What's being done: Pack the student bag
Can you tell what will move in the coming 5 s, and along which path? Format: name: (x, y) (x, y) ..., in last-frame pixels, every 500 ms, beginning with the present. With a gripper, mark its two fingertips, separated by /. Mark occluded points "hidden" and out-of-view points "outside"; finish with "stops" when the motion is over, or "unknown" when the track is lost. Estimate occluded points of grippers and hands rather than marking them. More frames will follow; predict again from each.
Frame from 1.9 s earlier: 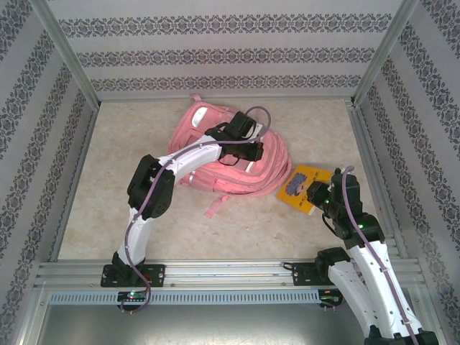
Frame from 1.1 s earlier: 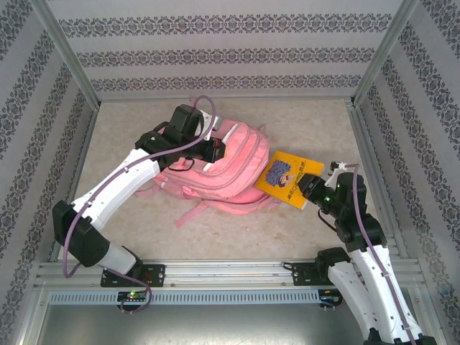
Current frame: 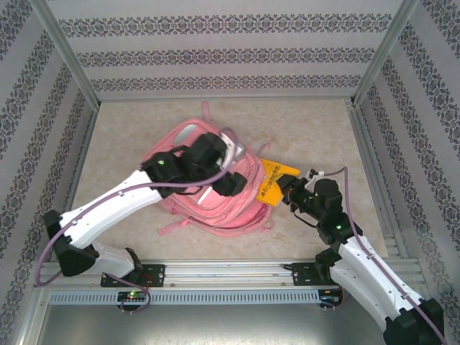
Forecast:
yellow book: (264, 179) (264, 179) (264, 179) (264, 179) (264, 182) (261, 191) (252, 191) (234, 178) (216, 167) hidden hidden
robot's left gripper: (226, 168)/(242, 180) (243, 189)/(259, 204) (239, 187)/(253, 201) (241, 191)/(243, 193) (237, 183)/(238, 184) (215, 159)/(216, 160) (213, 159)/(214, 160) (213, 159)/(214, 159) (214, 157)/(215, 158) (221, 153)/(222, 153) (216, 144)/(217, 145)
robot's right gripper: (274, 178)/(274, 181) (275, 178)/(275, 181) (275, 178)/(275, 181) (276, 178)/(276, 181) (277, 179)/(277, 182) (271, 193)/(273, 196) (265, 190)/(266, 192) (247, 177)/(248, 179) (228, 167)/(229, 170) (197, 165)/(199, 167) (178, 157)/(185, 163)

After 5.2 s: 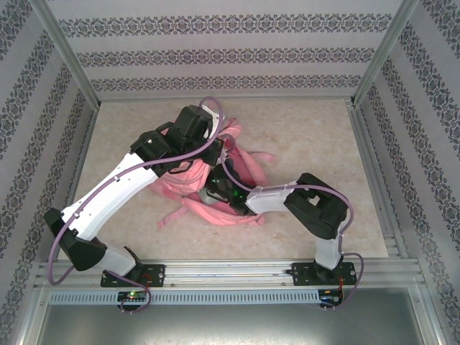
pink backpack: (208, 172) (205, 172) (203, 172) (205, 173) (205, 173) (205, 173) (203, 171) (201, 169) (201, 167) (203, 164) (204, 162)
robot's left gripper: (218, 144)/(219, 145) (218, 151)/(219, 152) (231, 175)/(237, 177) (196, 161)/(216, 166) (154, 182)/(167, 176) (163, 193)/(172, 186) (172, 185)/(172, 185) (169, 185)/(169, 185) (171, 190)/(171, 190) (178, 191)/(178, 191) (192, 189)/(192, 189)
robot's right gripper: (184, 160)/(193, 167) (208, 173)/(218, 175) (274, 179)/(282, 182) (268, 193)/(279, 198) (256, 204)/(267, 209) (260, 205)/(269, 211) (259, 205)/(268, 211) (257, 198)/(266, 204) (253, 157)/(263, 162) (229, 194)/(240, 191) (217, 220)/(228, 216)

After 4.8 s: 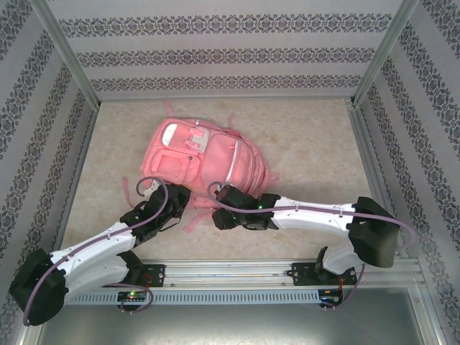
robot's left gripper: (189, 190)/(189, 190) (194, 188)/(194, 188) (196, 187)/(196, 187) (195, 186)/(195, 186) (197, 185)/(197, 185) (199, 184)/(199, 184) (199, 184)/(199, 184) (199, 186)/(199, 186) (202, 190)/(203, 189) stops
robot's right gripper: (218, 218)/(228, 214) (215, 219)/(227, 216) (214, 211)/(224, 209) (227, 207)/(232, 207) (222, 205)/(229, 204) (220, 207)/(227, 205) (224, 203)/(224, 203) (226, 205)/(226, 205) (228, 209)/(230, 208) stops

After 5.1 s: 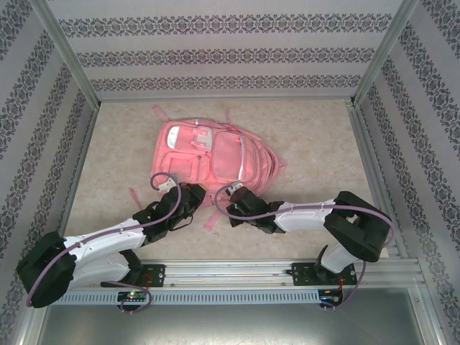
pink backpack: (212, 159) (214, 159) (214, 160) (209, 158) (203, 155) (201, 155) (201, 155) (201, 155) (200, 151) (198, 149) (197, 147)
robot's left gripper: (203, 189)/(203, 189) (202, 188)/(202, 188) (205, 191)/(205, 191) (186, 185)/(193, 180) (180, 196)/(188, 185) (191, 191)/(196, 182) (194, 186)/(194, 185) (193, 185)/(193, 184) (182, 182)/(188, 178) (177, 192)/(183, 185) (193, 190)/(194, 188)
robot's right gripper: (231, 208)/(231, 208) (237, 206)/(237, 206) (246, 205)/(247, 205) (225, 211)/(225, 210) (206, 209)/(207, 209) (205, 208)/(205, 208) (208, 208)/(209, 208) (222, 206)/(223, 206) (211, 210)/(211, 210) (197, 205)/(198, 205) (200, 206)/(200, 205)

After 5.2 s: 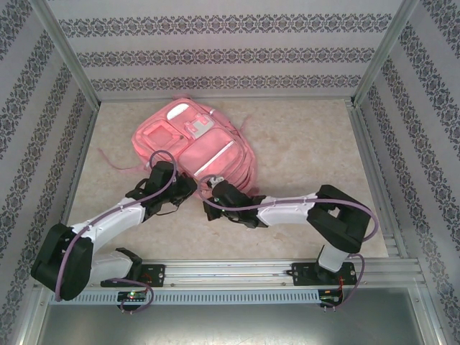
pink backpack: (196, 146) (198, 147) (200, 149) (200, 149) (201, 150) (202, 150) (205, 150) stops
robot's left gripper: (196, 185)/(196, 185) (199, 185)/(199, 185) (204, 186)/(204, 186) (205, 187)/(205, 187) (206, 186)/(206, 186) (208, 185)/(208, 184) (213, 182)/(213, 182) (218, 184)/(218, 183) stops
robot's right gripper: (206, 204)/(206, 204) (217, 201)/(217, 201) (220, 203)/(220, 203) (219, 205)/(219, 205) (238, 206)/(241, 206) (241, 207)/(248, 205) (226, 202)/(236, 198) (232, 193)/(238, 191) (238, 191)/(238, 191) stops

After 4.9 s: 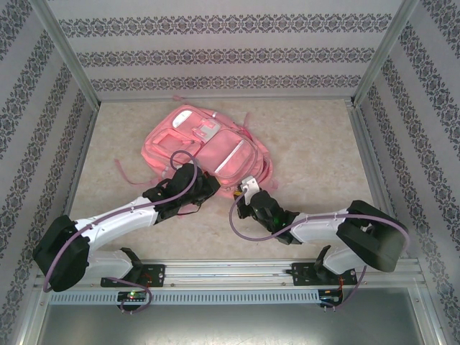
robot's left gripper: (218, 184)/(218, 184) (218, 184)/(219, 184) (218, 184)/(218, 184) (218, 183)/(218, 183) (215, 186)/(215, 186) (207, 189)/(208, 188) (187, 182)/(192, 180) (174, 194)/(182, 184) (182, 190)/(185, 186) (182, 190)/(182, 190) (181, 190)/(181, 190)
robot's right gripper: (237, 192)/(238, 191) (236, 191)/(239, 189) (238, 192)/(240, 191) (241, 192)/(241, 191) (250, 192)/(251, 191) (240, 209)/(241, 208) (200, 208)/(201, 208) (188, 209)/(189, 209) (189, 208)/(189, 208) (196, 209)/(196, 208) (202, 211)/(203, 210)

